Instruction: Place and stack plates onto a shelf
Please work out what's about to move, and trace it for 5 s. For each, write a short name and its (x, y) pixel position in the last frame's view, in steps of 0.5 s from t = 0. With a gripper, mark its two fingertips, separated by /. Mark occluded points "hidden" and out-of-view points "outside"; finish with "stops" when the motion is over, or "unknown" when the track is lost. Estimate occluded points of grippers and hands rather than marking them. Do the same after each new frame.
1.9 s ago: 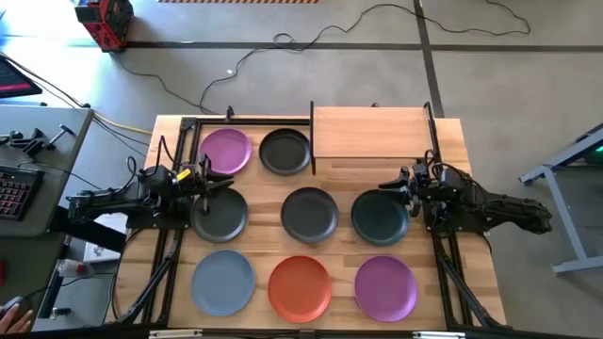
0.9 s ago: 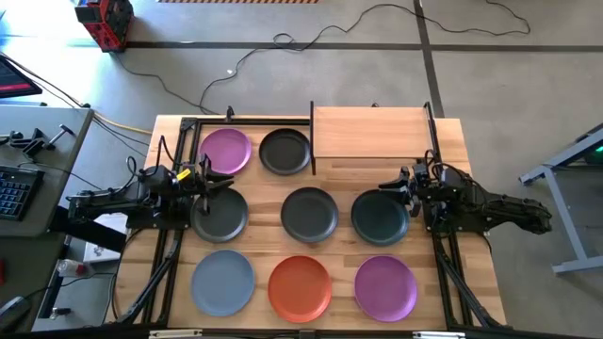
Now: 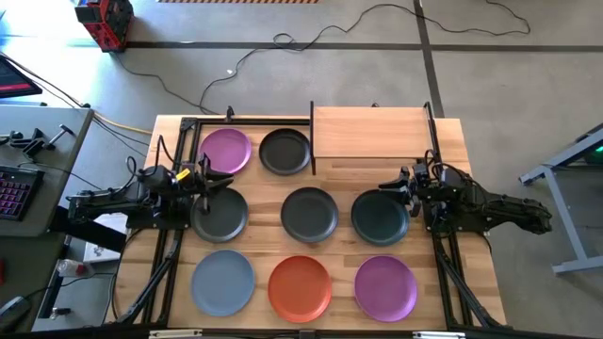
robot's left gripper: (233, 175)/(234, 179) (232, 171)/(232, 174) (226, 165)/(226, 167) (222, 162)/(221, 164) (212, 150)/(212, 153) (207, 131)/(207, 133) (226, 139)/(227, 142) (230, 145)/(232, 147) (242, 157)/(244, 160) (246, 159)/(248, 162) (247, 157)/(249, 160)
robot's right gripper: (380, 191)/(379, 187) (380, 191)/(379, 187) (380, 191)/(379, 187) (381, 189)/(380, 185) (397, 171)/(395, 168) (406, 158)/(403, 154) (372, 191)/(374, 189) (361, 223)/(365, 221) (355, 231)/(359, 228) stops

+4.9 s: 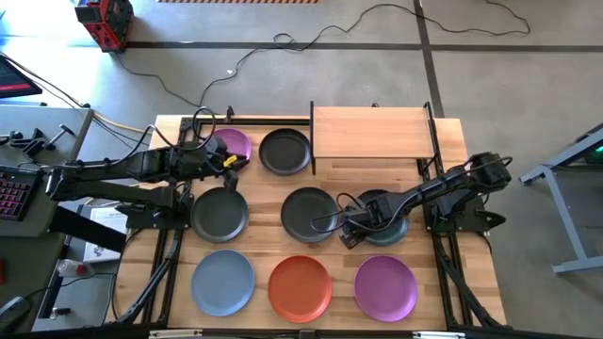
dark teal plate: (380, 218) (380, 217) (378, 216) (375, 193) (374, 164) (389, 140) (397, 134) (400, 132) stops
robot's right gripper: (354, 234)/(358, 231) (356, 233)/(357, 233) (358, 231)/(358, 231) (360, 217)/(360, 217) (364, 184)/(364, 184) (376, 162)/(376, 162) (384, 156)/(384, 156) (385, 154)/(385, 154) (387, 153)/(387, 153) (386, 156)/(388, 154) (383, 152)/(387, 147)

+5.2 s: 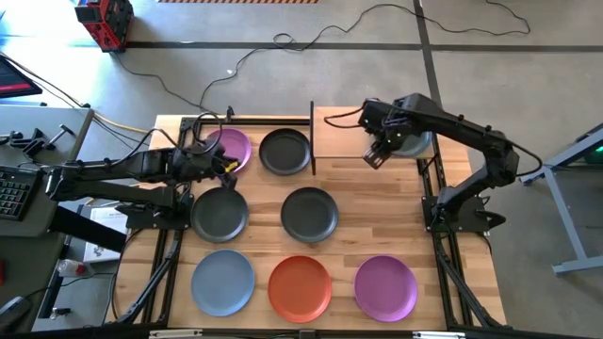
purple plate: (225, 152) (225, 152) (225, 152) (225, 152) (224, 151) (222, 150) (230, 149) (239, 145) (260, 148) (279, 149) (286, 147)
robot's left gripper: (238, 160)/(240, 163) (232, 162)/(235, 164) (233, 166)/(236, 168) (238, 169)/(241, 171) (236, 167)/(239, 170) (236, 167)/(237, 168) (245, 167)/(245, 167) (245, 167)/(245, 167) (258, 176)/(258, 176) (262, 175)/(262, 175) (269, 170)/(269, 170)
robot's right gripper: (378, 153)/(383, 149) (361, 150)/(366, 145) (360, 151)/(365, 146) (360, 150)/(365, 146) (360, 150)/(365, 146) (360, 149)/(365, 144) (359, 148)/(363, 143) (356, 144)/(362, 138) (344, 143)/(353, 138) (323, 144)/(331, 139) (318, 144)/(327, 139)

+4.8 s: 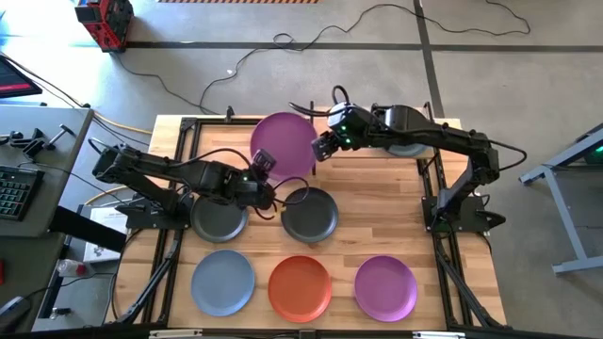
purple plate: (285, 147) (289, 146) (290, 147) (291, 149) (293, 153) (299, 156) (318, 155) (351, 150) (379, 141) (400, 131) (404, 127)
robot's left gripper: (268, 171)/(268, 171) (272, 170)/(272, 170) (274, 170)/(274, 171) (276, 173)/(275, 174) (278, 173)/(276, 180) (281, 178)/(280, 186) (281, 181)/(280, 189) (280, 169)/(280, 178) (276, 152)/(278, 161) (275, 147)/(277, 156) (273, 144)/(276, 152)
robot's right gripper: (319, 141)/(328, 136) (319, 142)/(328, 137) (322, 141)/(323, 141) (323, 141)/(323, 141) (323, 141)/(323, 141) (328, 142)/(328, 142) (343, 140)/(343, 140) (380, 130)/(380, 130) (417, 136)/(417, 136) (431, 139)/(431, 139) (427, 139)/(427, 139)

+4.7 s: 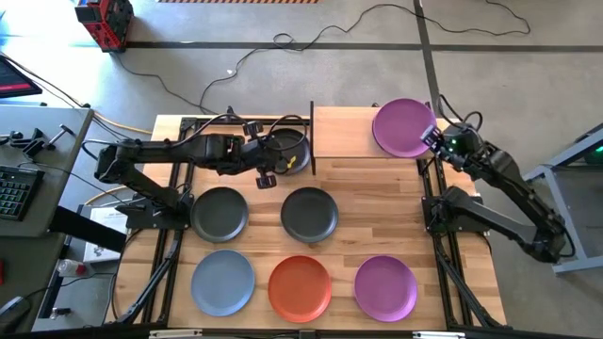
black plate: (285, 152) (285, 152) (285, 152) (285, 152) (285, 152) (285, 152) (285, 152) (285, 152) (283, 151) (274, 147) (265, 138)
robot's left gripper: (274, 145)/(276, 154) (273, 144)/(276, 152) (273, 144)/(276, 152) (272, 147)/(274, 156) (273, 162)/(274, 170) (276, 167)/(276, 174) (276, 168)/(275, 175) (274, 170)/(273, 177) (274, 172)/(274, 175) (274, 174)/(274, 174) (268, 166)/(268, 166)
robot's right gripper: (429, 141)/(429, 141) (427, 139)/(427, 139) (428, 135)/(431, 138) (422, 129)/(426, 132) (415, 115)/(417, 116) (415, 116)/(417, 115) (415, 116)/(417, 115) (415, 116)/(417, 115) (415, 116)/(417, 116) (411, 117)/(412, 118) (385, 118)/(386, 117)

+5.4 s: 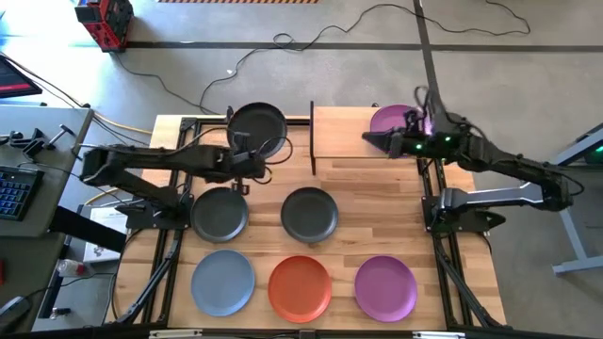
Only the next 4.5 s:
black plate: (257, 131) (266, 154) (275, 177) (280, 183) (284, 185) (288, 187) (290, 188) (290, 188) (291, 189) (296, 183)
robot's left gripper: (254, 159)/(254, 159) (254, 181)/(254, 181) (256, 199)/(256, 199) (258, 204)/(258, 204) (262, 206)/(262, 206) (267, 207)/(267, 207) (270, 207)/(270, 208) (273, 206)/(271, 209) (275, 203)/(270, 211) (274, 195)/(270, 202)
robot's right gripper: (362, 136)/(363, 136) (337, 166)/(339, 165) (324, 178)/(328, 177) (314, 183)/(318, 183) (314, 184)/(317, 184) (314, 184)/(317, 184) (316, 184)/(316, 184) (317, 185)/(317, 185) (317, 185)/(317, 185) (321, 181)/(321, 181)

